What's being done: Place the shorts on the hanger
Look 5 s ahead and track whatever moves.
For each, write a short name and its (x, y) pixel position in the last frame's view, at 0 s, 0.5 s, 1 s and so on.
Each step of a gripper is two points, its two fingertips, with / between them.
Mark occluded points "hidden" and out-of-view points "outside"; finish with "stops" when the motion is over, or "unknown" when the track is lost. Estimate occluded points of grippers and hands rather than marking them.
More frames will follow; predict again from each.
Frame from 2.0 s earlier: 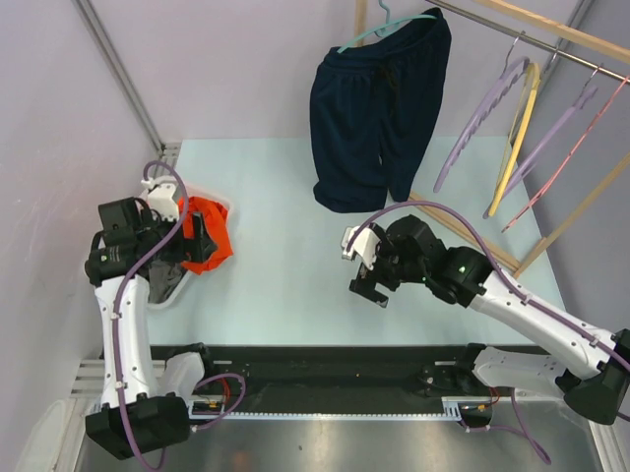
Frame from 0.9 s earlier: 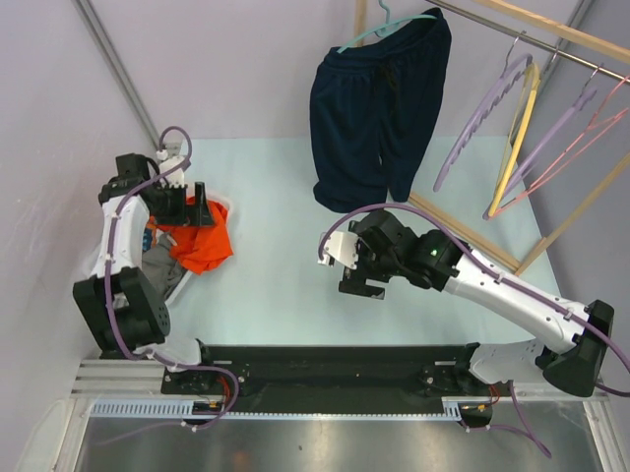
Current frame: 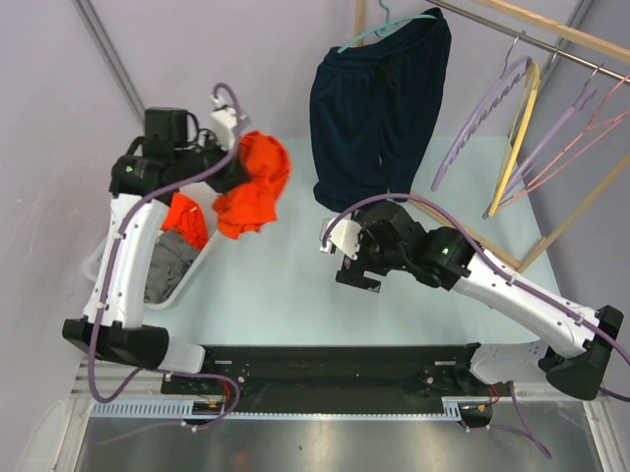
orange shorts: (251, 185) (306, 289) (304, 294) (304, 288) (303, 273) (314, 257) (337, 263) (350, 269) (352, 262) (352, 261) (345, 264)
robot's left gripper: (248, 177)/(248, 177) (288, 244)/(301, 260) (263, 260)/(279, 272) (244, 245)/(261, 252) (237, 234)/(253, 240) (228, 213)/(245, 217) (229, 228)/(244, 233) (227, 231)/(244, 234) (227, 235)/(245, 238) (225, 236)/(243, 239) (231, 221)/(247, 229)
robot's right gripper: (355, 274)/(365, 235) (372, 280)/(379, 241) (338, 276)/(346, 241) (306, 325)/(303, 291) (325, 273)/(325, 273) (318, 214)/(318, 214) (349, 218)/(349, 218) (355, 248)/(367, 215) (334, 330)/(317, 295) (324, 319)/(320, 315) (330, 237)/(330, 237)

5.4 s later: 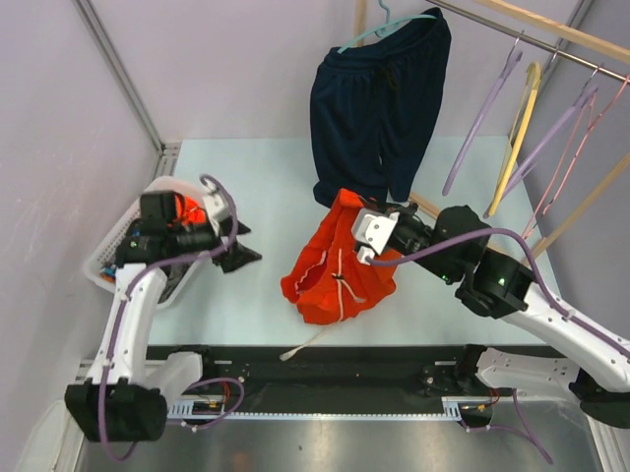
orange shorts: (341, 266) (340, 261) (339, 258) (334, 229) (328, 200) (324, 247) (328, 286) (331, 304) stops
robot's left gripper: (251, 232)/(262, 256) (276, 263)/(285, 296) (289, 259)/(295, 292) (294, 263)/(294, 263) (234, 133)/(234, 133) (249, 190)/(249, 190) (267, 297)/(267, 297) (264, 271)/(274, 296) (280, 197)/(297, 227) (276, 193)/(295, 224) (268, 190)/(289, 224)
robot's right gripper: (358, 198)/(358, 198) (353, 190)/(353, 190) (362, 206)/(362, 206) (372, 185)/(372, 185) (392, 112)/(392, 112) (375, 177)/(376, 177) (372, 279)/(373, 275) (370, 302)/(376, 264) (385, 246)/(408, 199) (476, 129)/(518, 131) (485, 114)/(517, 129)

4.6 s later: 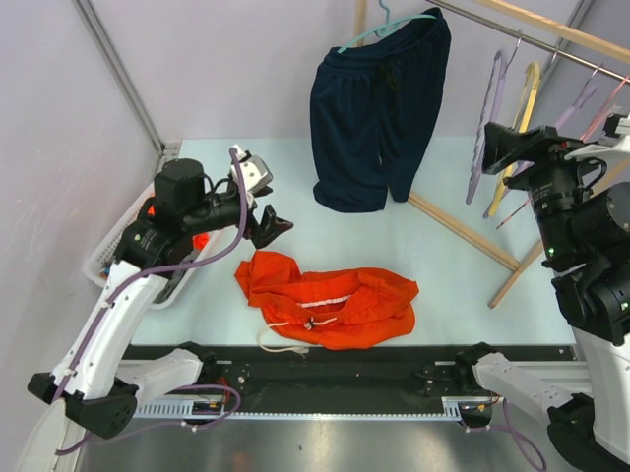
purple notched hanger: (487, 120) (489, 120) (490, 120) (487, 117) (486, 109) (445, 116) (394, 175) (358, 279) (356, 303) (354, 301) (352, 293)
robot's left gripper: (273, 191)/(293, 223) (268, 190)/(288, 224) (267, 191)/(288, 225) (267, 193)/(288, 227) (268, 193)/(289, 227) (270, 198)/(291, 232) (270, 215)/(288, 253) (269, 226)/(280, 267) (286, 265)/(283, 297) (277, 281)/(275, 313) (283, 298)/(283, 298)
robot's right gripper: (485, 122)/(525, 128) (490, 113)/(521, 129) (485, 117)/(507, 129) (483, 124)/(485, 126) (478, 122)/(480, 123) (461, 123)/(464, 122) (406, 201)/(408, 199) (387, 293)/(387, 291) (381, 309)/(381, 307) (378, 308)/(378, 306) (372, 309)/(371, 281)

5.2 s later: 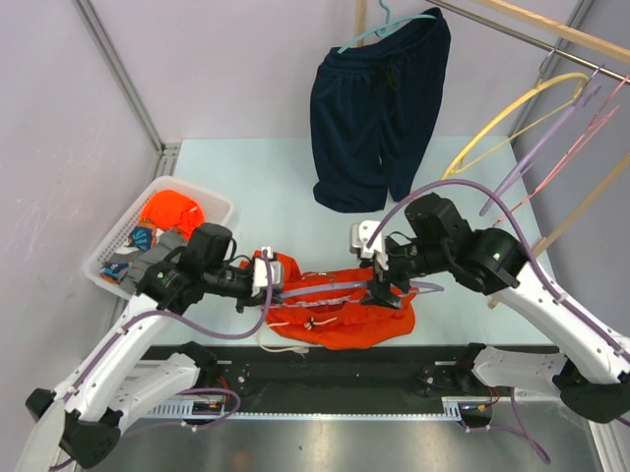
purple notched hanger: (352, 290) (344, 291) (350, 284) (367, 274) (370, 283) (373, 286) (371, 286) (357, 297) (352, 295) (341, 285) (335, 284)
robot's left gripper: (284, 299)/(284, 299) (286, 300)/(286, 300) (282, 283)/(283, 300) (259, 270)/(263, 291) (254, 279)/(256, 302) (261, 286)/(260, 306) (261, 287)/(260, 306) (258, 291)/(256, 311) (257, 306)/(257, 306) (267, 283)/(267, 283) (274, 278)/(274, 284)
robot's right gripper: (360, 301)/(359, 268) (336, 292)/(334, 275) (342, 279)/(342, 279) (363, 269)/(363, 268) (358, 275)/(358, 275) (360, 275)/(360, 275) (361, 276)/(361, 276) (355, 285)/(355, 285) (345, 286)/(345, 285) (328, 275)/(328, 274) (320, 277)/(320, 276)

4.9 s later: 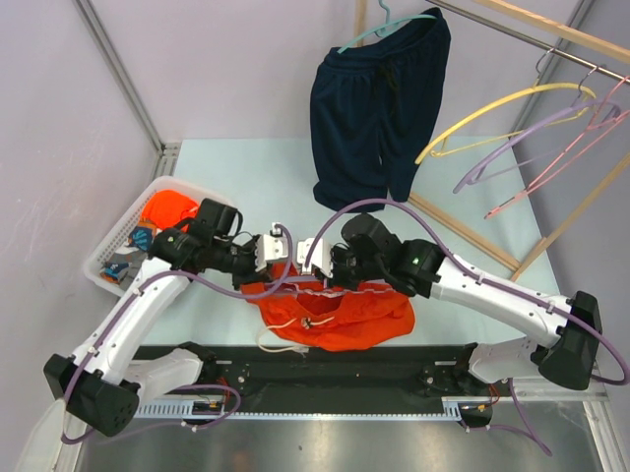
purple notched hanger: (333, 285) (351, 274) (331, 284) (323, 299) (322, 309) (321, 313) (323, 306) (325, 290) (327, 284) (316, 286) (311, 286)
robot's left gripper: (274, 279)/(274, 280) (255, 251)/(257, 286) (279, 283)/(279, 288) (271, 295)/(270, 300) (268, 303)/(267, 308) (266, 304)/(265, 309) (268, 301)/(267, 306) (266, 292)/(266, 297) (264, 286)/(263, 291) stops
robot's right gripper: (321, 277)/(321, 276) (324, 267)/(324, 267) (324, 279)/(324, 275) (353, 258)/(366, 224) (333, 281)/(346, 255) (341, 282)/(352, 262) (383, 283)/(390, 270) (401, 280)/(401, 280) (409, 279)/(409, 279) (393, 275)/(394, 271) (386, 284)/(390, 252)

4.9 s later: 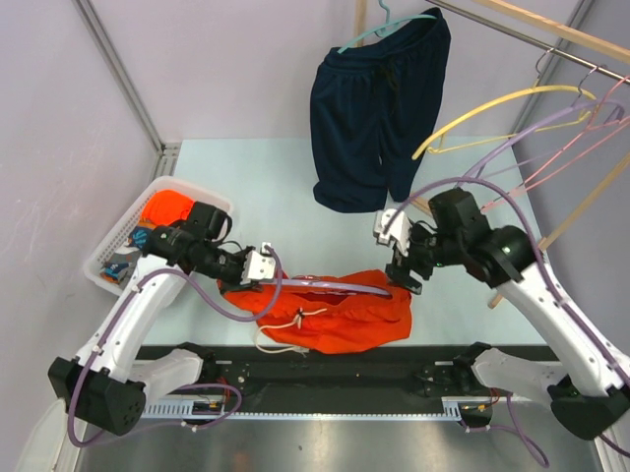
orange shorts: (329, 310) (329, 311) (329, 311) (332, 310) (332, 310) (332, 310) (333, 308) (335, 279) (341, 275) (350, 288) (355, 289)
purple notched hanger: (311, 286) (312, 283) (318, 281) (344, 283) (349, 284) (345, 282) (348, 280) (365, 237) (369, 245) (372, 250) (376, 245)
robot's left gripper: (264, 285)/(263, 290) (269, 281)/(268, 285) (271, 282)/(270, 287) (260, 270)/(260, 286) (279, 264)/(279, 280) (285, 270)/(285, 277) (271, 266)/(272, 270) (285, 209)/(292, 233) (339, 201)/(341, 229) (358, 223)/(358, 223) (361, 204)/(361, 204)
robot's right gripper: (387, 282)/(392, 250) (354, 296)/(354, 270) (323, 281)/(322, 278) (336, 283)/(336, 282) (340, 284)/(340, 283) (340, 280)/(340, 279) (346, 279)/(346, 278) (364, 221)/(365, 220) (365, 235)/(366, 234) (370, 247)/(374, 243) (391, 259)/(394, 255)

